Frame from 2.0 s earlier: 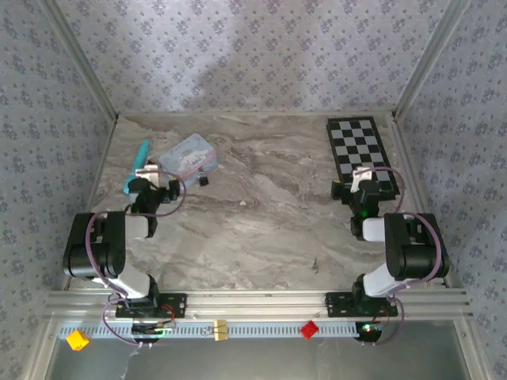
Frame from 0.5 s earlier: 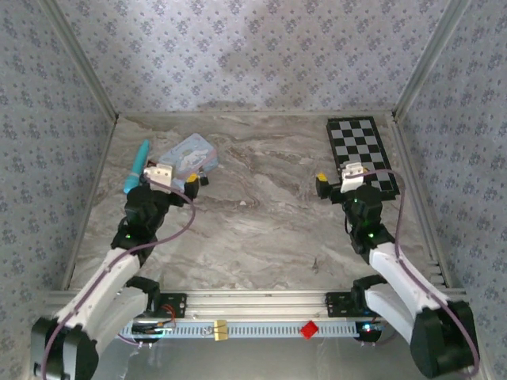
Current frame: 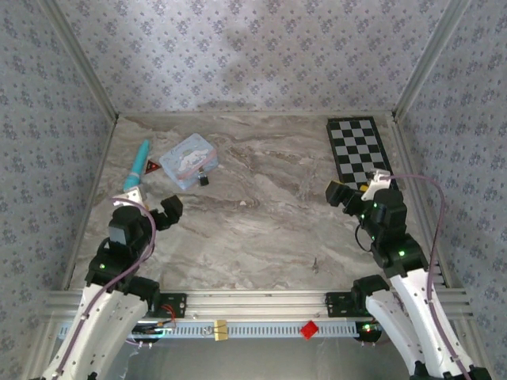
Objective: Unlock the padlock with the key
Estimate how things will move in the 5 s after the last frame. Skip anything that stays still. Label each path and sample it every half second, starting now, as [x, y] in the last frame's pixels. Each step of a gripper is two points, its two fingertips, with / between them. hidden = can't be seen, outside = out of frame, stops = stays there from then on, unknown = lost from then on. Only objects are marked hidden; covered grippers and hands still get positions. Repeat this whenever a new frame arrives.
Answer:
robot's left gripper: [149, 206]/[175, 197] [174, 223]/[197, 215] stops
robot's right gripper: [332, 182]/[359, 188] [307, 225]/[333, 229] [313, 253]/[333, 259] [317, 262]/[326, 266] [314, 265]/[320, 268] [317, 267]/[320, 268] [313, 266]/[319, 268] stops

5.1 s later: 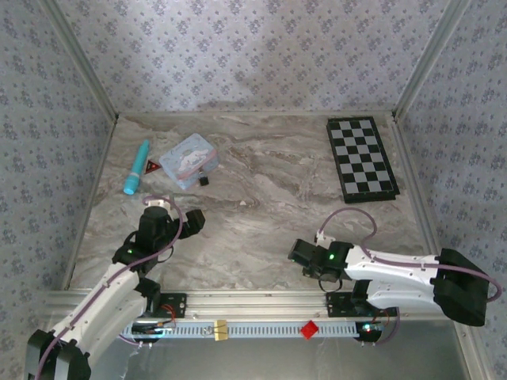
robot's left gripper: [177, 221]/[200, 213] [176, 220]/[200, 213] [176, 220]/[199, 213] [182, 213]/[204, 205] [199, 188]/[217, 188] [218, 194]/[227, 199] [235, 206]/[238, 210] [240, 208]/[243, 211] [242, 209]/[244, 212] [244, 211]/[244, 211] [241, 199]/[242, 199]
robot's right gripper: [311, 266]/[317, 268] [311, 266]/[316, 267] [315, 267]/[316, 267] [283, 228]/[283, 228] [256, 206]/[256, 206] [245, 211]/[245, 211] [239, 212]/[240, 212] [242, 212]/[242, 212] [242, 215]/[242, 215] [242, 217]/[242, 217] [248, 212]/[252, 205]

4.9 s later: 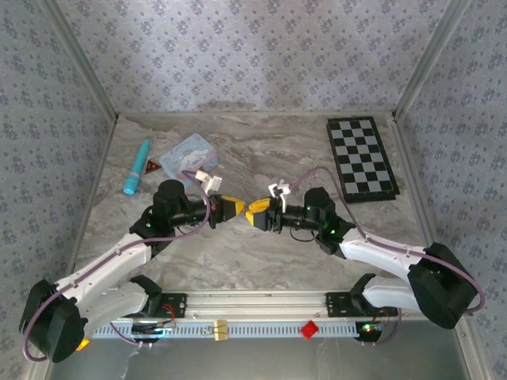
small metal key: [246, 206] [236, 192] [248, 188] stops
robot's left gripper: [243, 204]/[243, 204] [234, 192]/[234, 192] [245, 189]/[245, 189] [250, 186]/[251, 186] stops
robot's right gripper: [246, 214]/[250, 208] [254, 200]/[261, 197] [258, 191]/[265, 190] [252, 193]/[257, 193] [251, 194]/[254, 194] stops

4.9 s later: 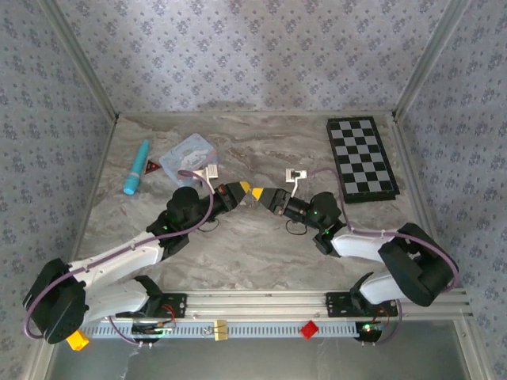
small metal key: [251, 189] [249, 190] [252, 191] [271, 203] [286, 218] [292, 224] stops
robot's left gripper: [248, 185]/[248, 185] [247, 185]/[247, 184] [239, 188]/[243, 186] [209, 200]/[222, 194] [190, 212]/[208, 205] [186, 208]/[207, 201] [178, 202]/[202, 194] [175, 196]/[199, 187] [186, 192]/[206, 185] [194, 187]/[212, 180] [193, 181]/[205, 176]
robot's right gripper: [253, 190]/[254, 190] [251, 192]/[251, 192] [254, 194]/[254, 195] [275, 203]/[275, 203] [289, 218]/[289, 218] [294, 224]/[294, 224] [297, 224]/[297, 224] [293, 223]/[293, 223] stops

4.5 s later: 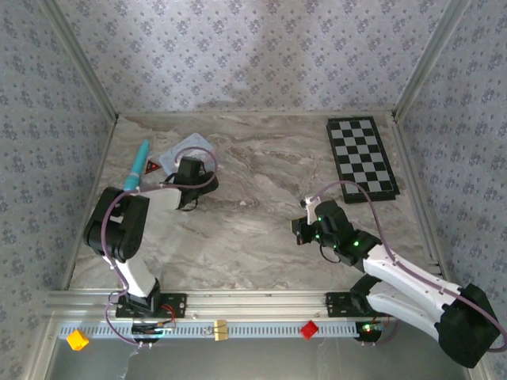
small metal key: [291, 222] [290, 222] [290, 222] [290, 222] [290, 222] [291, 222] [291, 224] [292, 226] [289, 228] [286, 230] [285, 230]
light blue tin box: [189, 161] [188, 158] [187, 155] [186, 153] [186, 153] [189, 155] [201, 169] [225, 186] [233, 196] [230, 200] [230, 200]
robot's left gripper: [194, 186]/[212, 180] [193, 181]/[205, 175] [194, 177]/[206, 171] [197, 172]/[202, 169] [198, 171]/[201, 169] [199, 172]/[201, 171] [209, 191]/[211, 190] [232, 213]/[235, 212] [236, 223]/[239, 222] [224, 228]/[233, 227] [227, 225]/[233, 224]
robot's right gripper: [292, 222]/[292, 222] [292, 222]/[293, 222] [292, 223]/[292, 223] [292, 223]/[292, 223] [292, 223]/[292, 223] [292, 223]/[292, 223] [293, 225]/[293, 225] [294, 228]/[294, 228] [291, 232]/[291, 232] stops

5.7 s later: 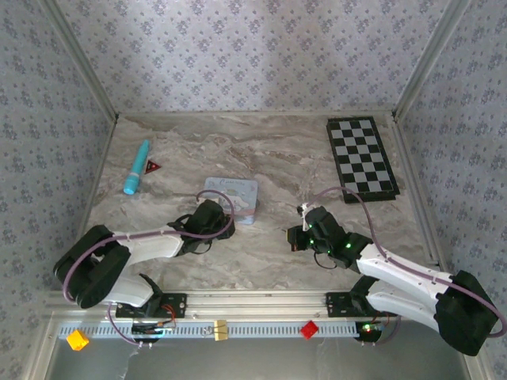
light blue tin box: [230, 200] [229, 201] [229, 200] [229, 199] [232, 194] [236, 189] stops
robot's left gripper: [223, 226]/[231, 225] [223, 226]/[230, 225] [212, 228]/[222, 226] [210, 224]/[226, 224] [219, 210]/[236, 214] [222, 209]/[236, 212] [227, 214]/[238, 217] [228, 214]/[235, 216] [230, 213]/[234, 214] [229, 213]/[232, 212] [235, 216]/[237, 215]

